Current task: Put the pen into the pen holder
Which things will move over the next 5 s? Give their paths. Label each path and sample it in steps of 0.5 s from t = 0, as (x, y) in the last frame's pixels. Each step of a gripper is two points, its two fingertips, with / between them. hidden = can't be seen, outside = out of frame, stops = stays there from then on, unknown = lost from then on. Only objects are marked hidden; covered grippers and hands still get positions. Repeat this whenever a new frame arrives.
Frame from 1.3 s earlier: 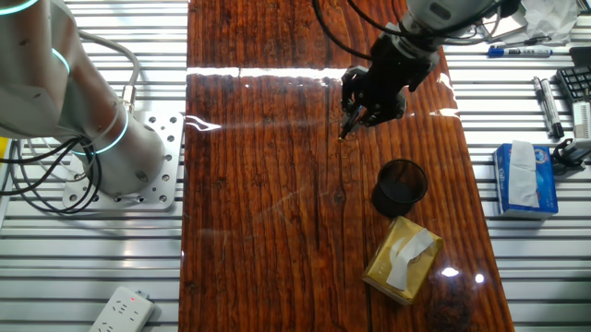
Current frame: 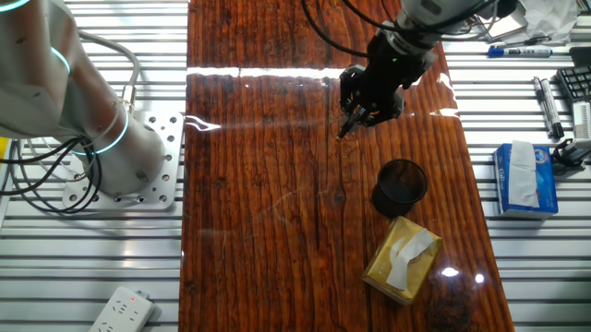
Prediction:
black pen with yellow end: (352, 120) (352, 120) (353, 123) (362, 141) (374, 165) (385, 189) (394, 205) (398, 206) (399, 203) (401, 201) (398, 198)
gripper: (347, 128)/(350, 130) (347, 128)/(350, 130) (348, 129)/(352, 132) (360, 157)/(364, 160) (374, 190)/(378, 193) (381, 205)/(385, 208) (386, 211)/(390, 214) (390, 213)/(394, 215) (391, 209)/(395, 211) stops

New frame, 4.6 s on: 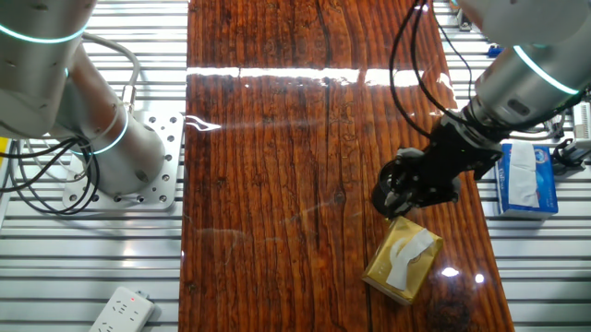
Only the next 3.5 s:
gripper: (392, 206)/(396, 209) (390, 206)/(396, 210) (386, 202)/(403, 213) (381, 200)/(400, 212) (379, 194)/(394, 205) (385, 198)/(386, 198) (384, 194)/(384, 194) (381, 191)/(381, 191)

